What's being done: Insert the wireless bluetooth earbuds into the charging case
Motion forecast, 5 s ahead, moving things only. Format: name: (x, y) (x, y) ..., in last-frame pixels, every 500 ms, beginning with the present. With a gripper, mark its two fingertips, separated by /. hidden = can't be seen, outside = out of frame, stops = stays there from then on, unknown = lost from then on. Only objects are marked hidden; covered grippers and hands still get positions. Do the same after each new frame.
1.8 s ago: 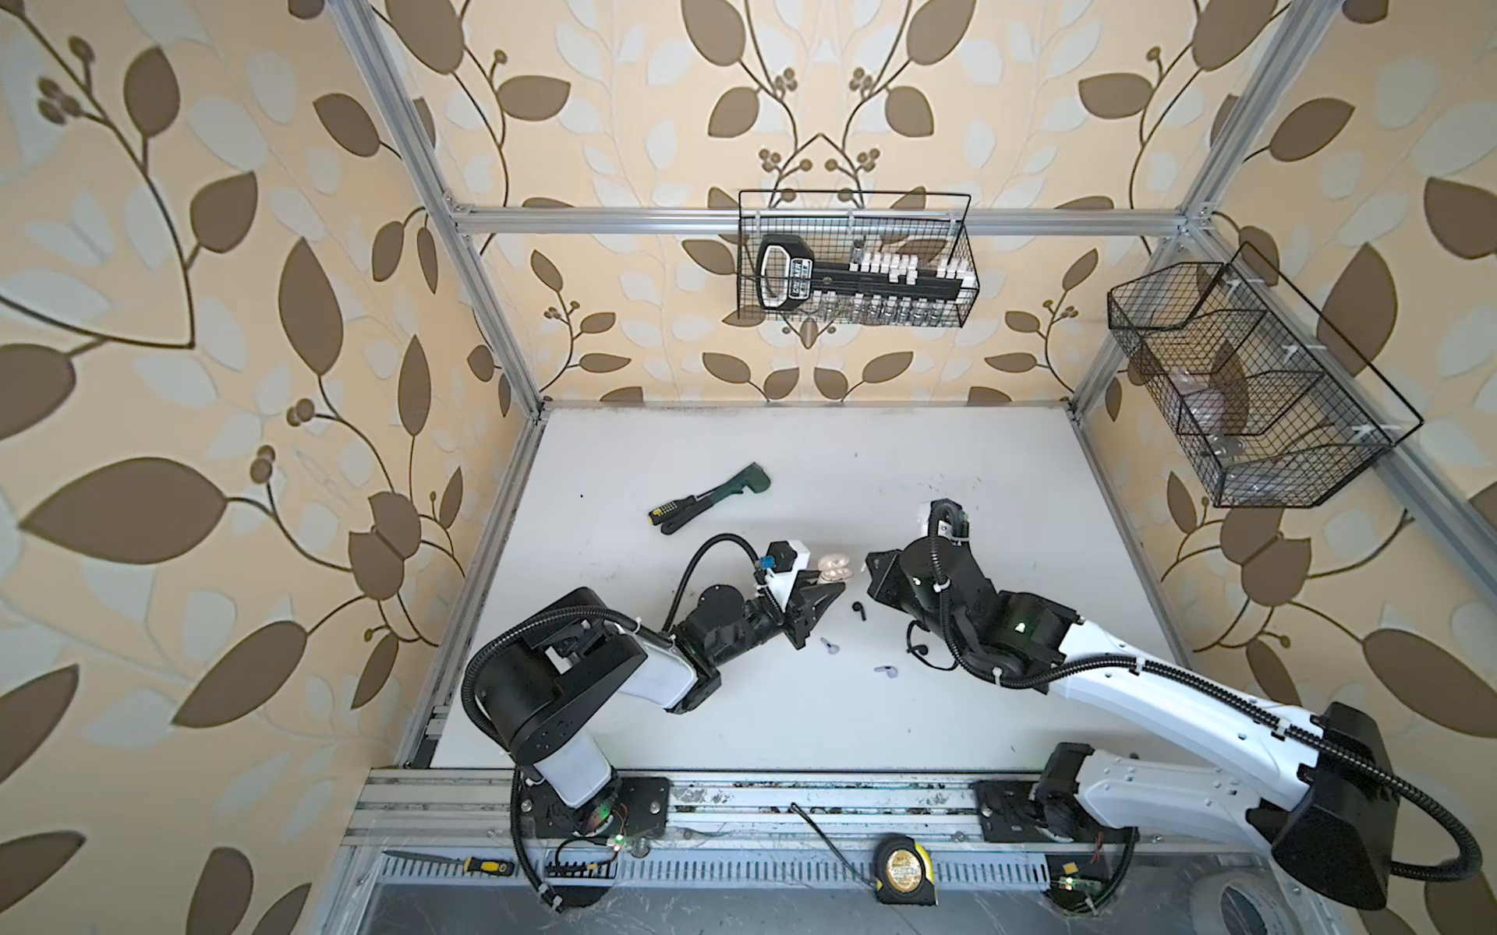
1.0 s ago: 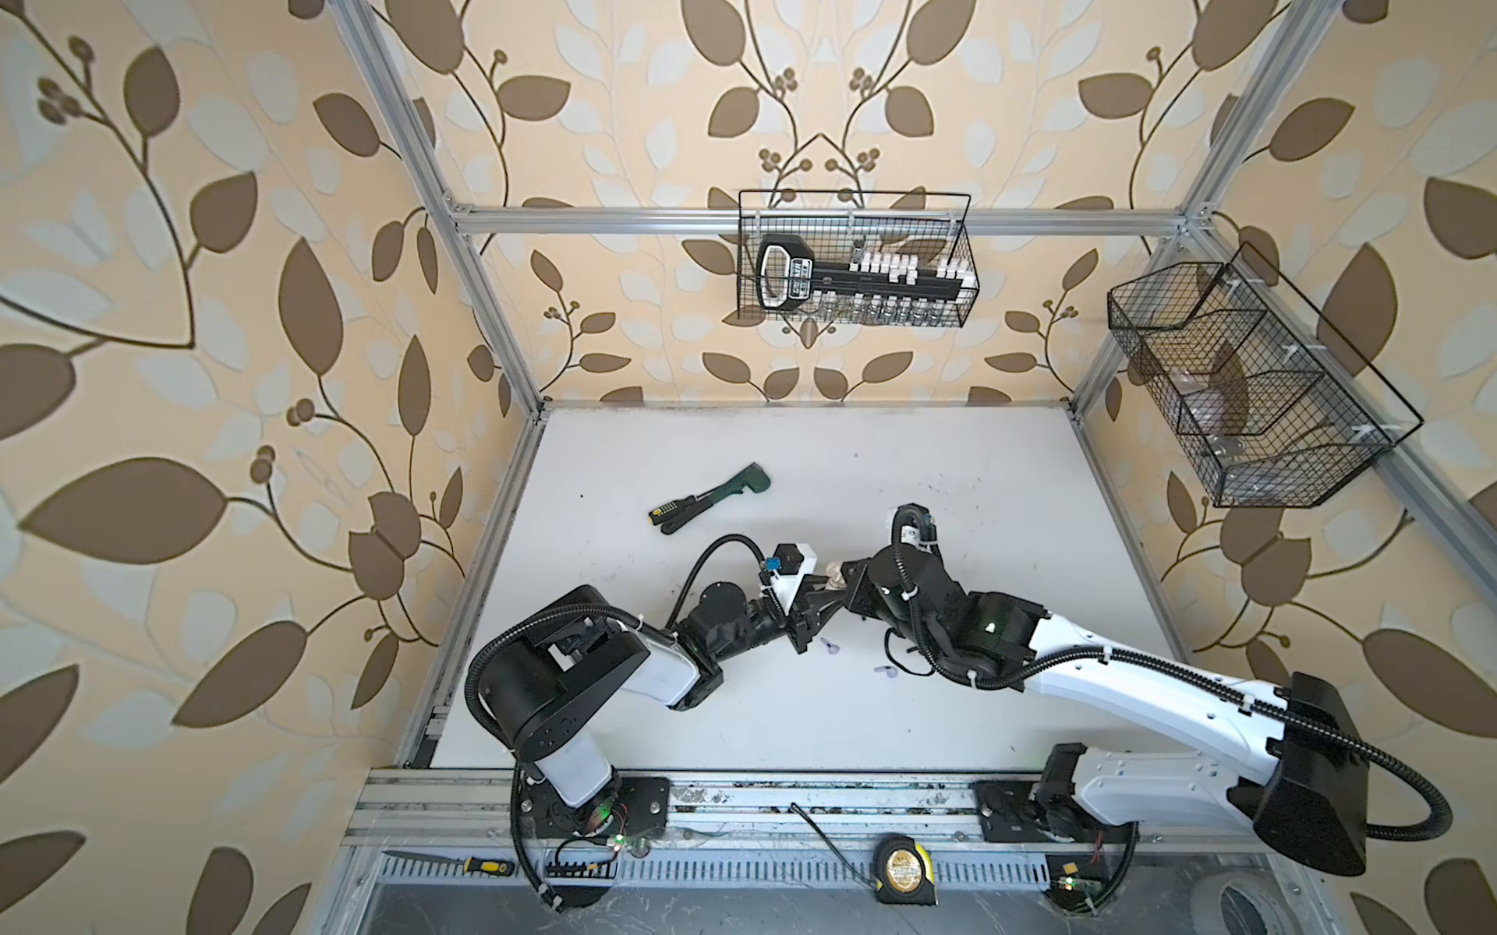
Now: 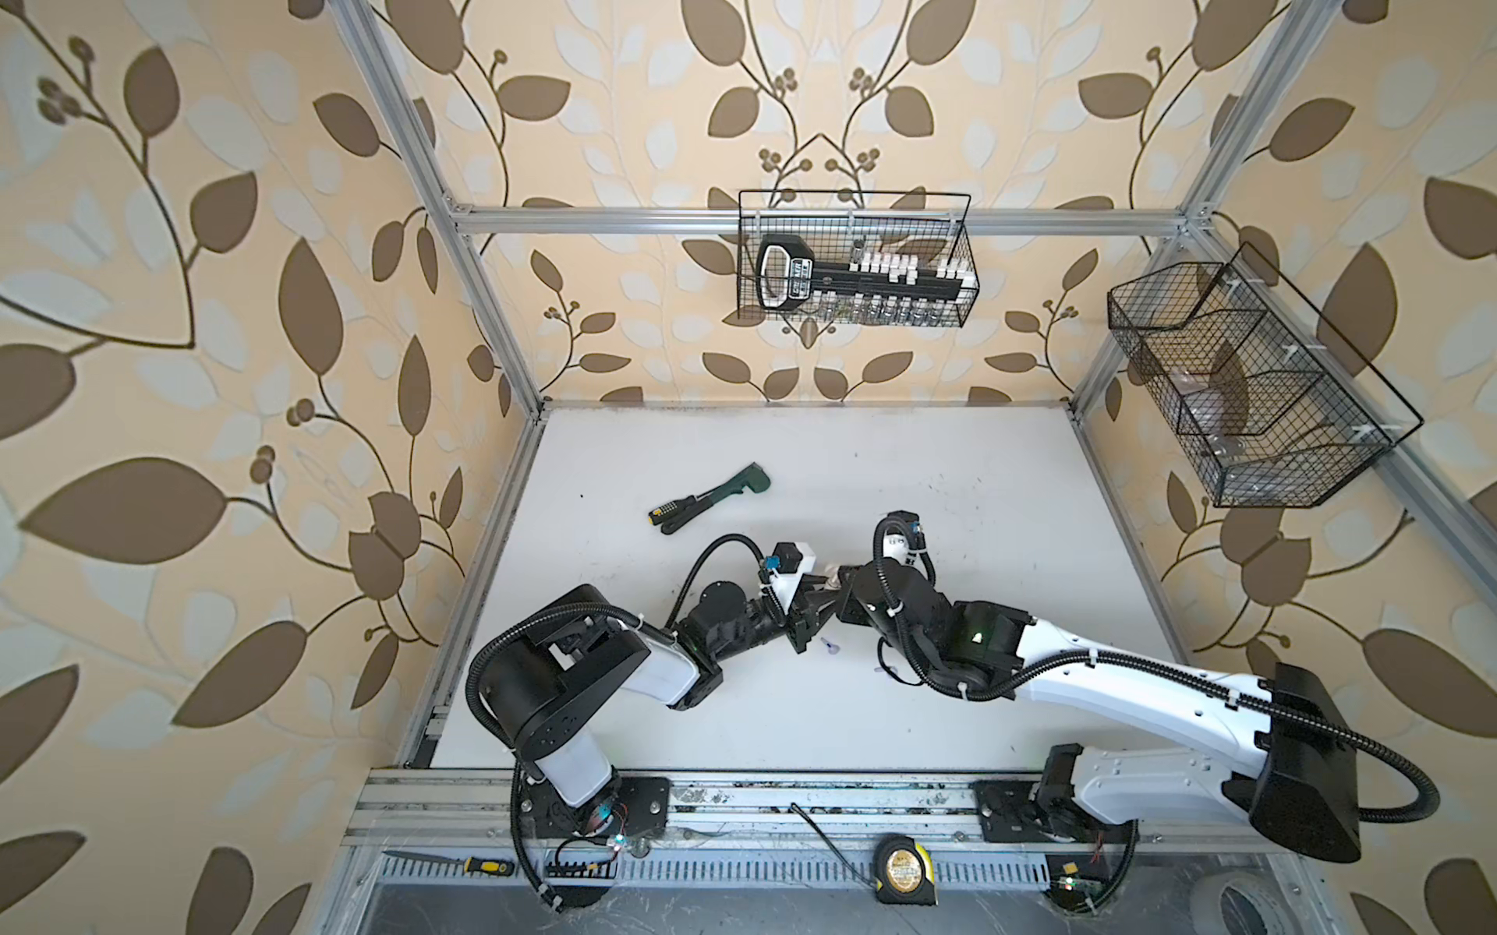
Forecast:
cream charging case: (830, 577) (828, 577) (830, 577) (839, 582) (845, 586) (847, 588) (847, 591) (848, 594) (850, 599) (858, 611) (857, 617)
robot's left gripper: (842, 583)/(850, 593) (844, 583)/(851, 594) (845, 585)/(852, 595) (850, 590)/(856, 602) (853, 591)/(859, 603) (856, 594)/(862, 607) (856, 593)/(862, 607) (856, 592)/(862, 606) (856, 595)/(861, 610) (858, 603)/(863, 618) (856, 618)/(859, 635)
robot's right gripper: (841, 572)/(848, 574) (830, 576)/(832, 576) (823, 581)/(834, 581) (854, 574)/(877, 575) (842, 586)/(868, 586) (836, 586)/(865, 586) (838, 587)/(859, 587) (839, 585)/(859, 586) (839, 590)/(858, 591) (875, 584)/(892, 584) (945, 519)/(965, 524)

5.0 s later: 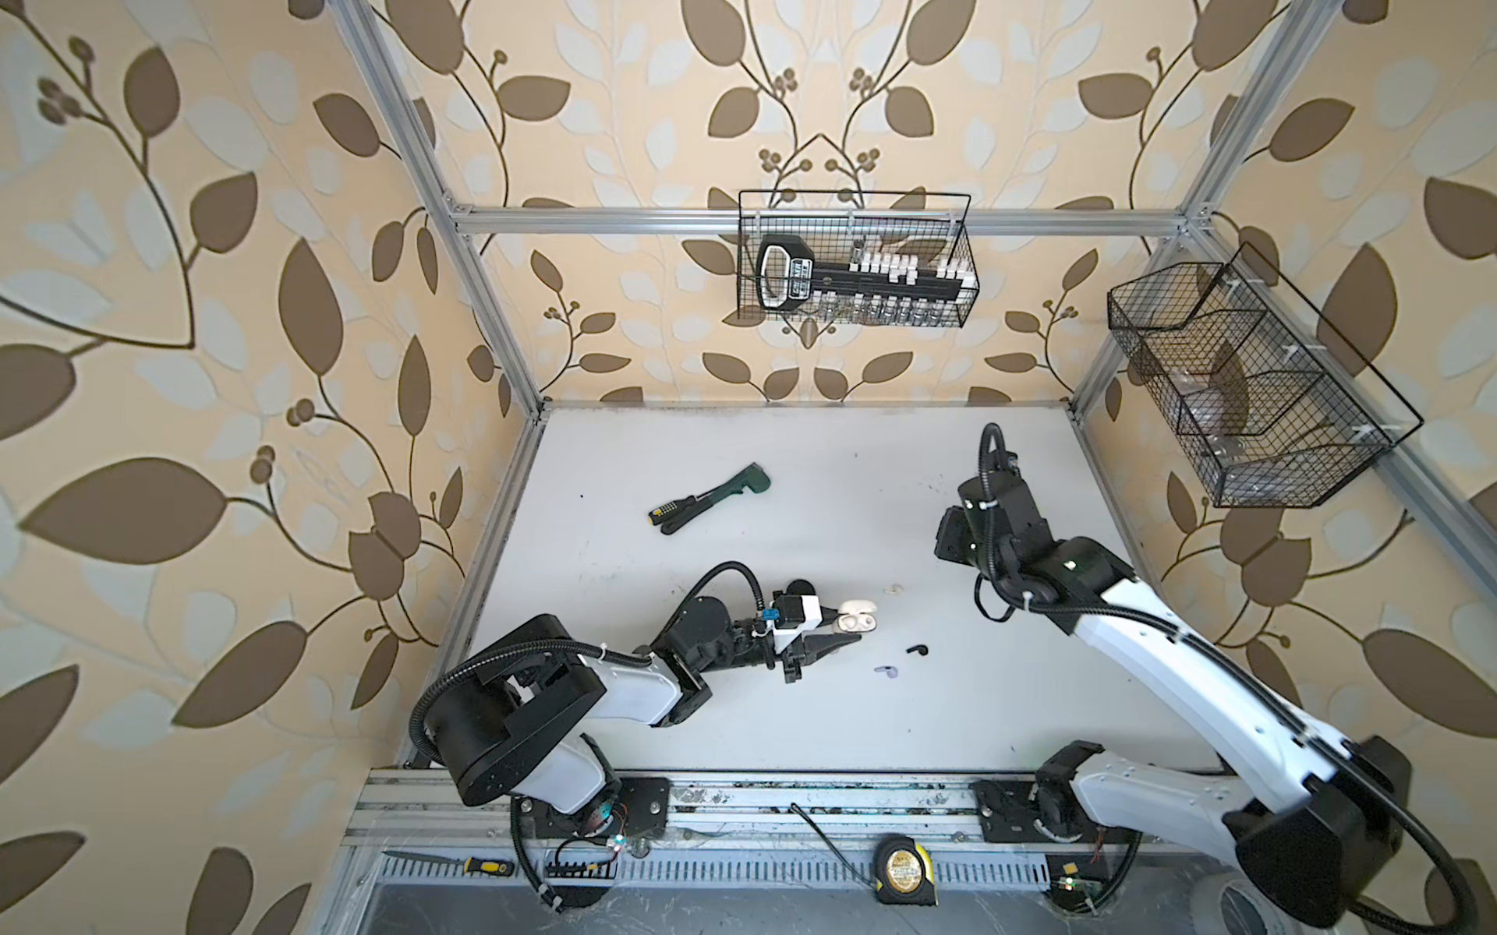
cream charging case: (856, 617) (844, 601) (831, 585) stops
robot's left gripper: (855, 616)/(858, 633) (831, 589)/(839, 603) (830, 587)/(838, 601) (830, 587)/(838, 601) (827, 585)/(836, 599) (827, 583)/(835, 597) (827, 583)/(835, 597) (827, 583)/(835, 597) (827, 583)/(835, 597) (829, 588)/(837, 600) (839, 583)/(848, 593)
robot's right gripper: (943, 521)/(962, 526) (907, 561)/(939, 566) (873, 564)/(911, 566) (880, 574)/(915, 575) (894, 587)/(922, 588) (894, 596)/(918, 595) (896, 600)/(906, 599) (894, 593)/(908, 593) (895, 589)/(903, 588) (896, 588)/(903, 588) (907, 589)/(914, 589)

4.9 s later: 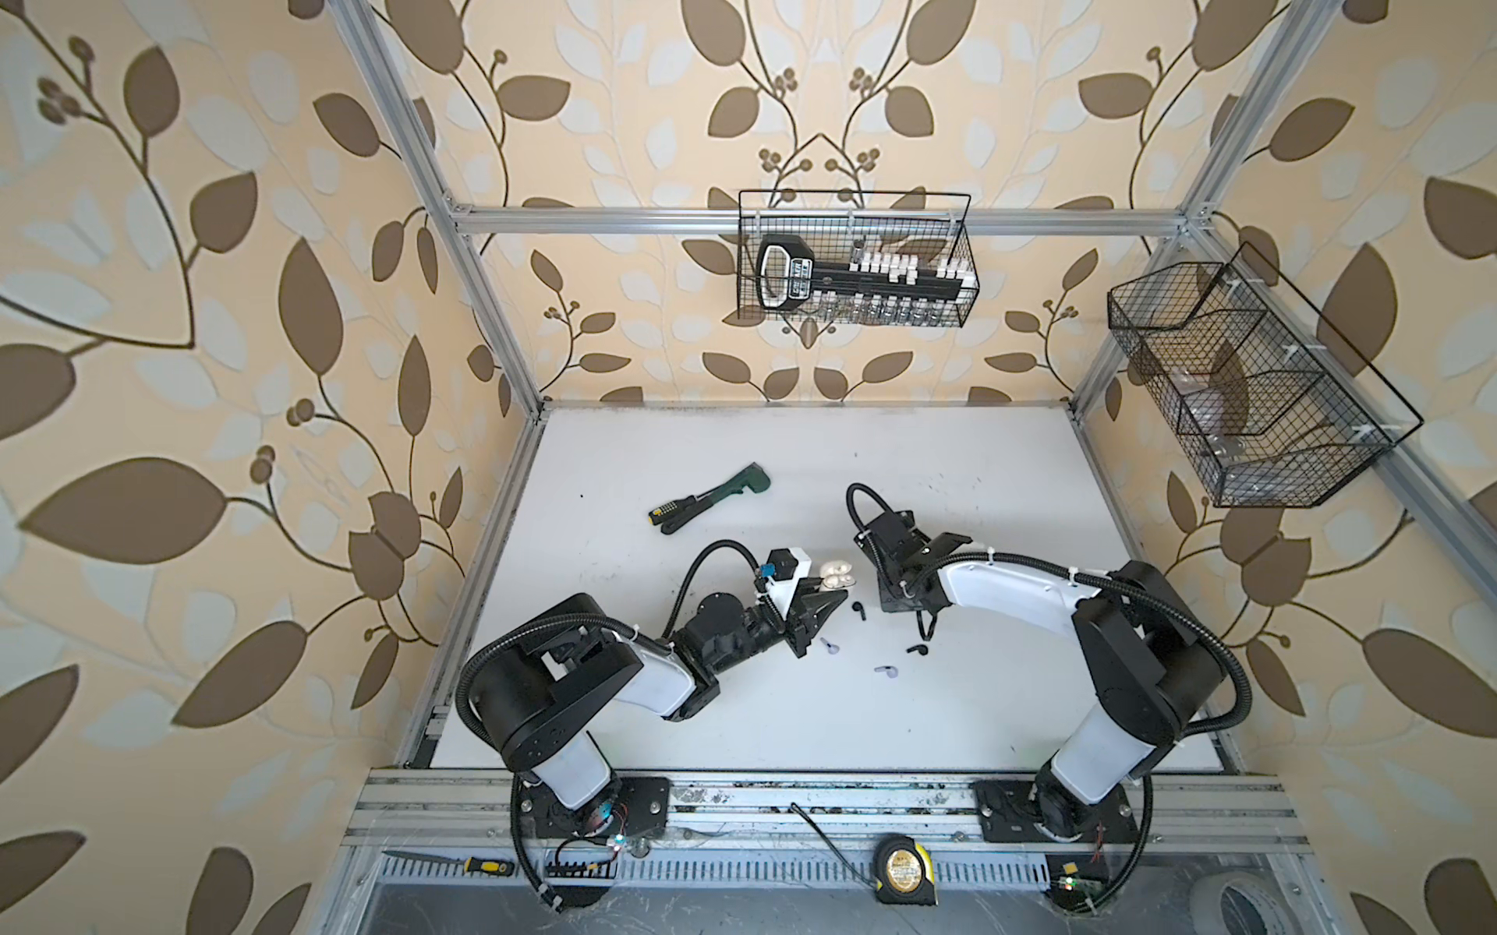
robot's right gripper: (908, 591)/(915, 591) (909, 577)/(916, 577) (912, 568)/(920, 567) (893, 562)/(901, 561) (869, 563)/(877, 561) (867, 562)/(874, 561) stops

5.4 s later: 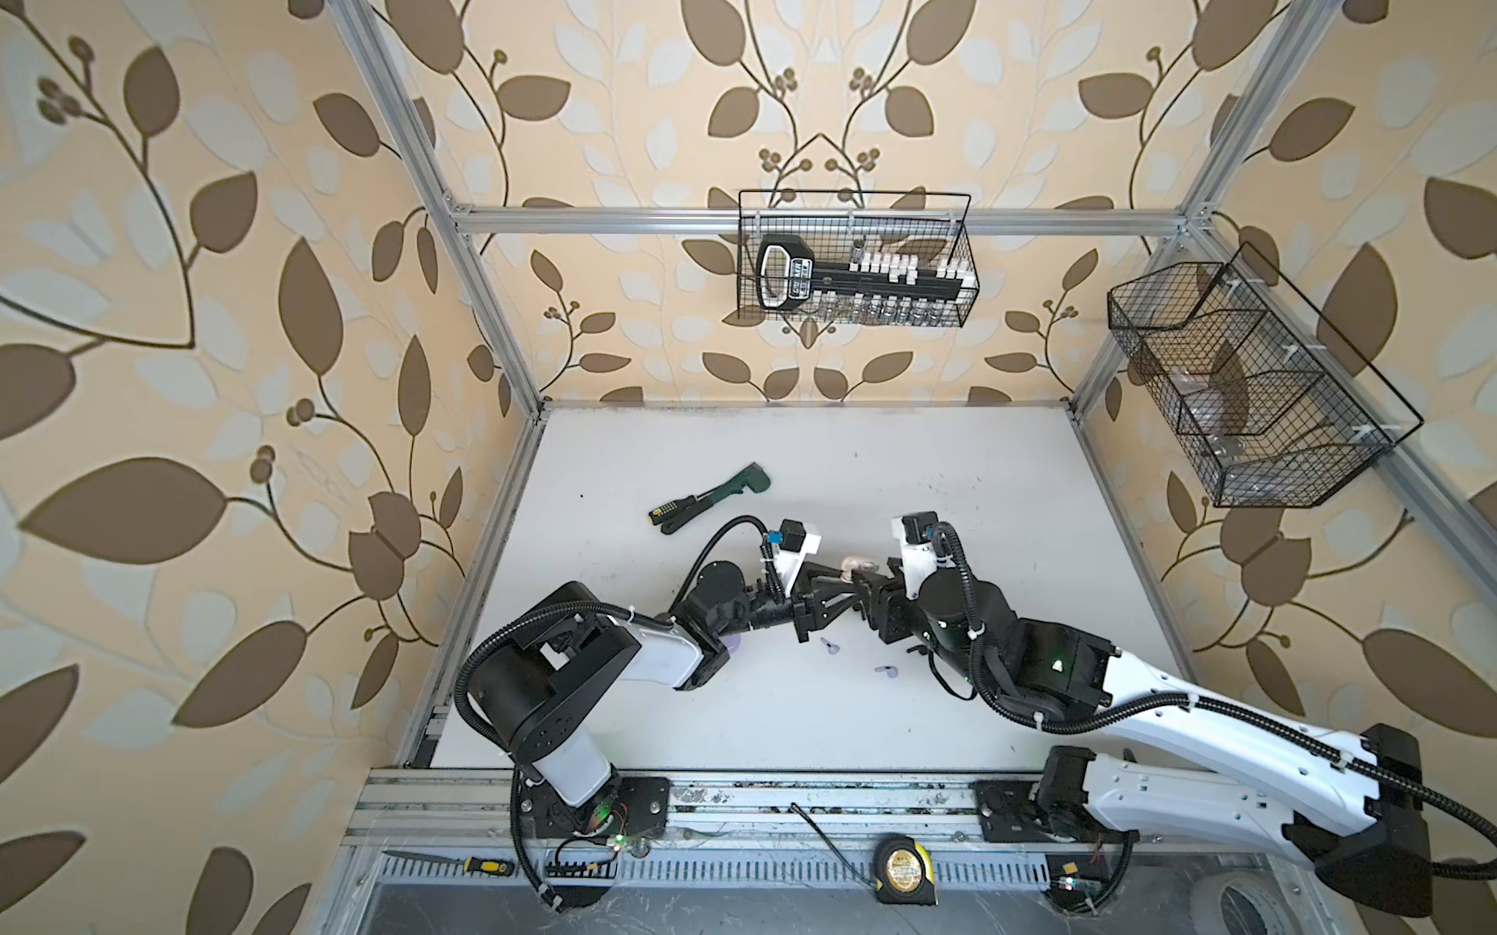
cream charging case: (854, 570) (852, 585) (850, 600) stops
robot's left gripper: (860, 580)/(865, 590) (857, 598)/(861, 611) (851, 614)/(854, 631) stops
robot's right gripper: (854, 574)/(888, 564) (867, 572)/(884, 567) (864, 599)/(882, 589) (861, 612)/(884, 597) (870, 605)/(897, 592) (848, 621)/(878, 609) (846, 621)/(872, 611) (855, 618)/(872, 611) (858, 616)/(871, 611) (869, 597)/(895, 588) (903, 551)/(942, 554)

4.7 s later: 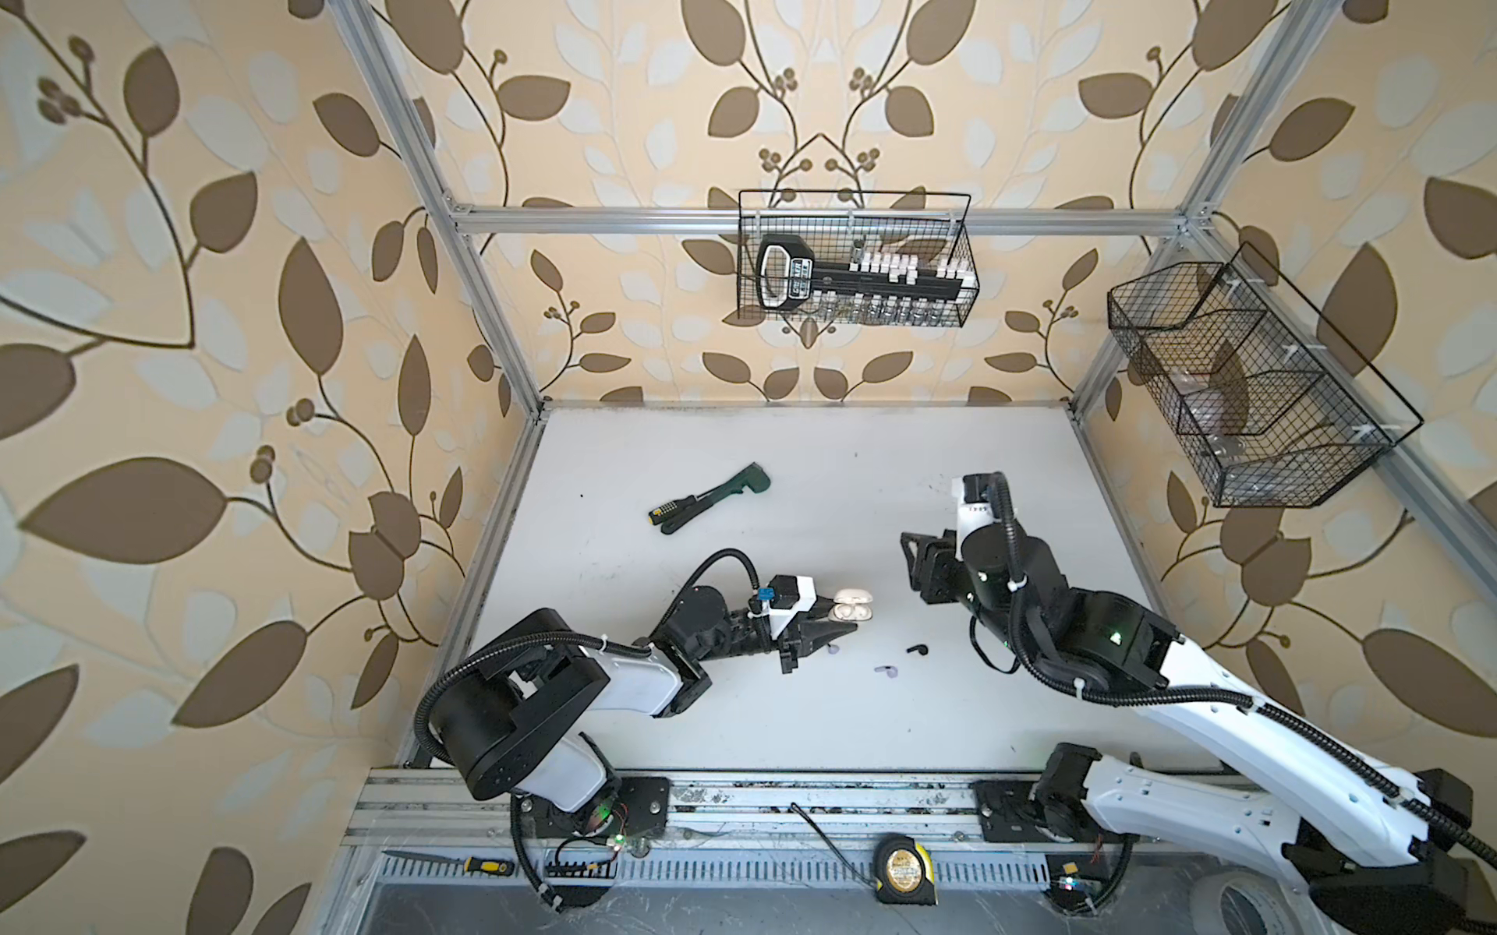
cream charging case: (851, 605) (851, 605) (850, 611) (837, 602) (775, 539) hidden hidden hidden hidden (758, 559) (758, 559)
robot's left gripper: (852, 609)/(855, 625) (853, 609)/(856, 625) (861, 621)/(862, 638) (855, 602)/(859, 617) (782, 540)/(793, 544) (746, 530)/(757, 527) (765, 548)/(775, 544) (760, 562)/(770, 557) (736, 563)/(777, 545) (689, 535)/(740, 509) (669, 544)/(719, 518)
robot's right gripper: (903, 538)/(942, 537) (871, 565)/(905, 563) (838, 575)/(869, 563) (843, 571)/(874, 559) (879, 558)/(914, 554) (872, 570)/(907, 567) (865, 572)/(900, 569) (863, 573)/(897, 570) (855, 579)/(892, 574) (838, 583)/(878, 562) (822, 547)/(860, 539)

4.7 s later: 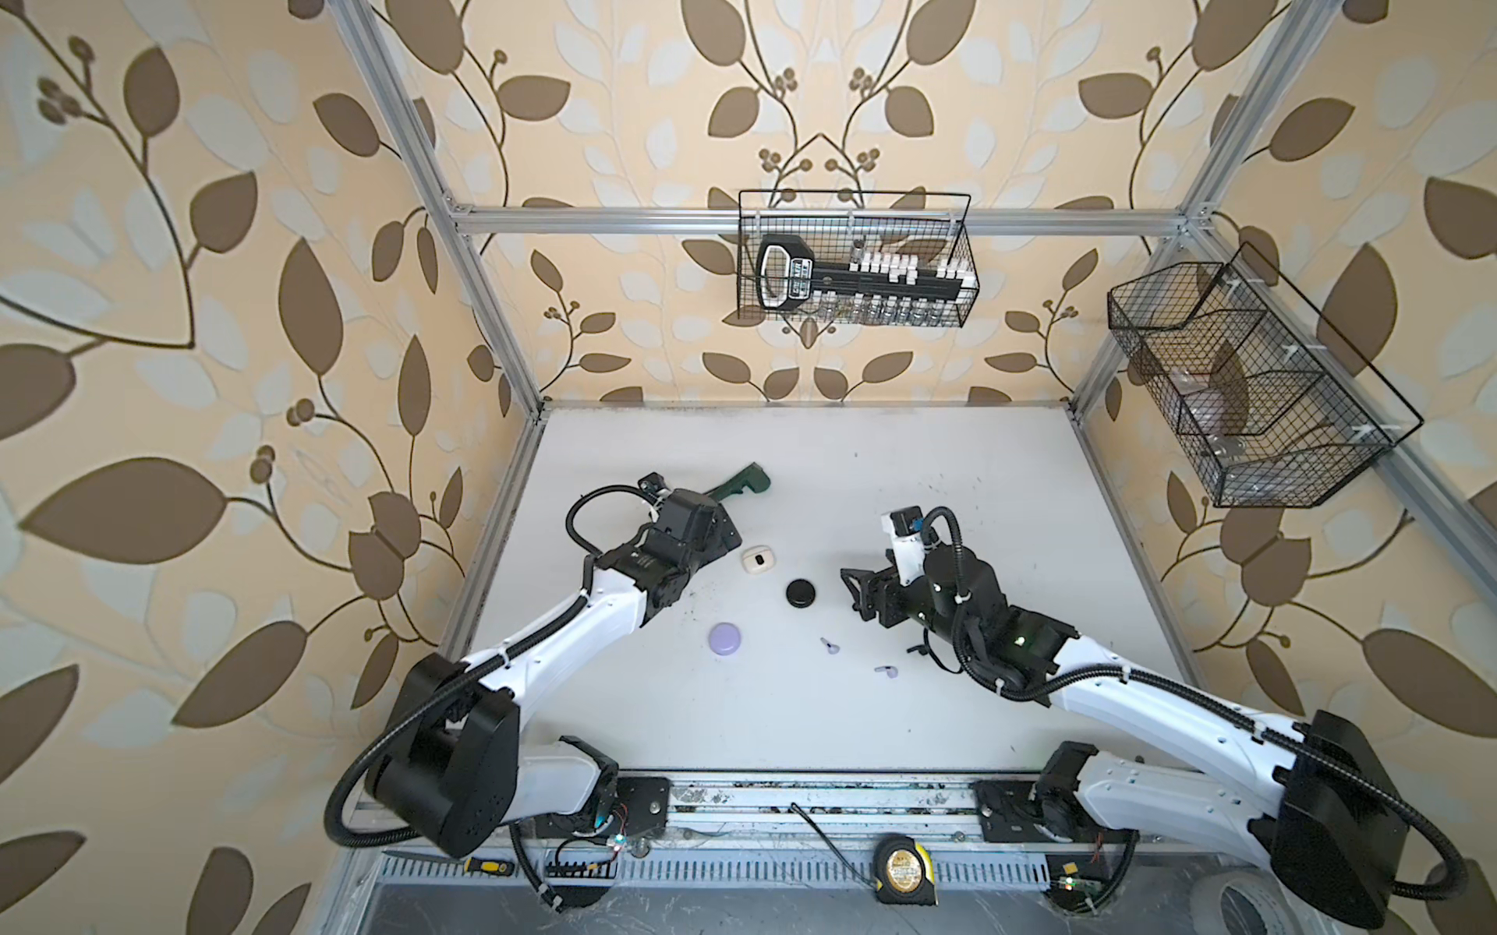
robot's right gripper: (842, 573)/(885, 556) (807, 553)/(841, 548) (820, 580)/(836, 578) (816, 592)/(831, 589) (805, 604)/(820, 600) (789, 611)/(821, 600) (776, 601)/(811, 584) (767, 603)/(800, 582) (774, 604)/(798, 589) (775, 603)/(796, 589) (791, 587)/(813, 574)

